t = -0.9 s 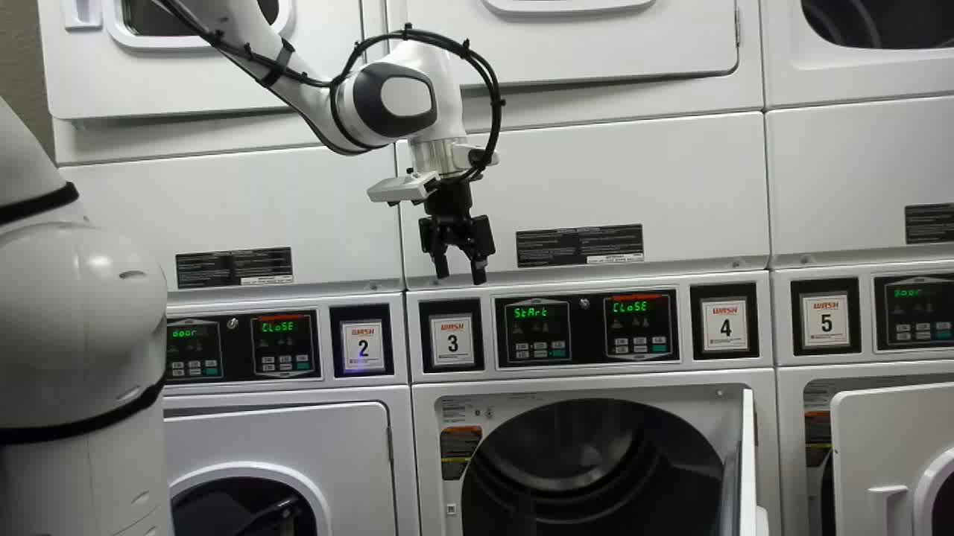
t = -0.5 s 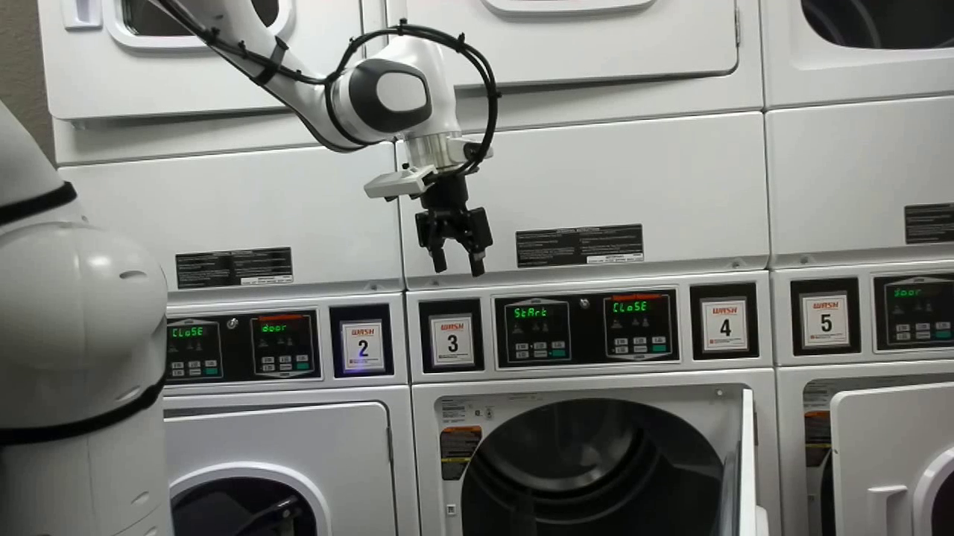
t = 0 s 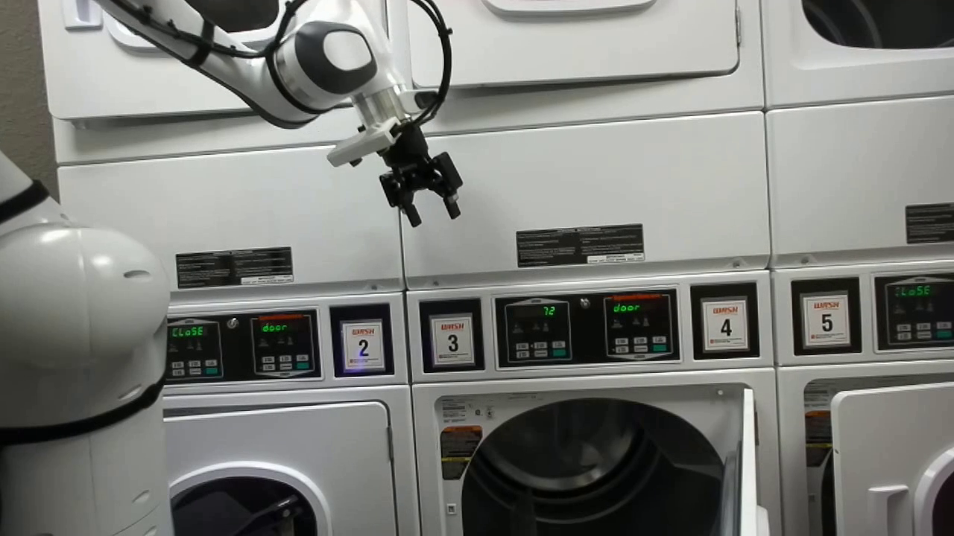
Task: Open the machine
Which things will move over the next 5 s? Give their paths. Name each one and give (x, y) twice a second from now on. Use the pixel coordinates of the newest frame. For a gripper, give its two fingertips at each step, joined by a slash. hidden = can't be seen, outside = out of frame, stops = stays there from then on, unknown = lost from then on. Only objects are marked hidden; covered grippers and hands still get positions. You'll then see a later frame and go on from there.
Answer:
white dryer door: (572, 39) (572, 39) (572, 39) (572, 39) (574, 37) (575, 35) (590, 31) (637, 26) (684, 21) (699, 18) (696, 19)
gripper: (457, 217)/(420, 225) (457, 140)/(424, 161) (452, 95)/(421, 122) (446, 68)/(419, 99) (453, 31)/(430, 65) (460, 3)/(445, 47) outside/(446, 23) outside outside outside outside

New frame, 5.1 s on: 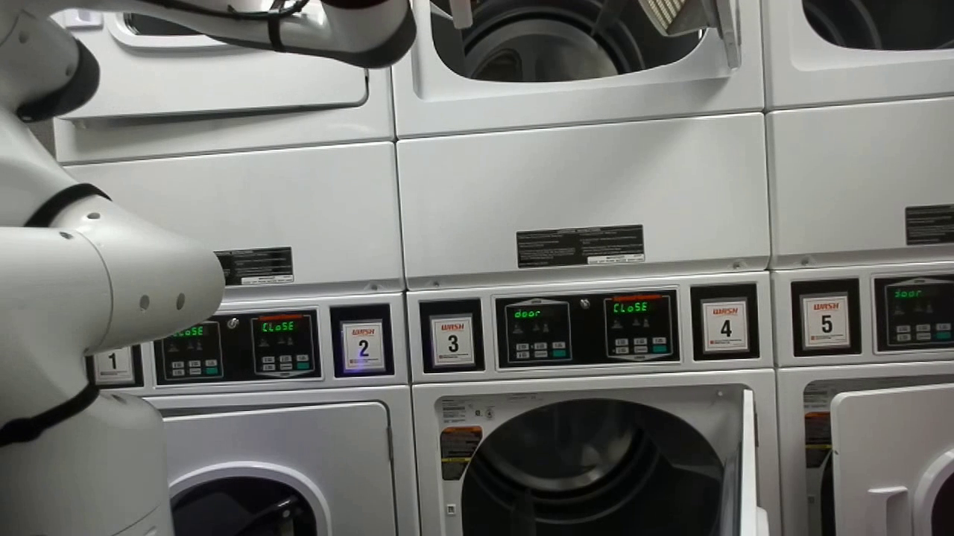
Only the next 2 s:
white dryer door: (695, 19) (674, 21) (689, 20) (708, 19) (721, 18)
gripper: outside outside/(549, 33) outside outside outside

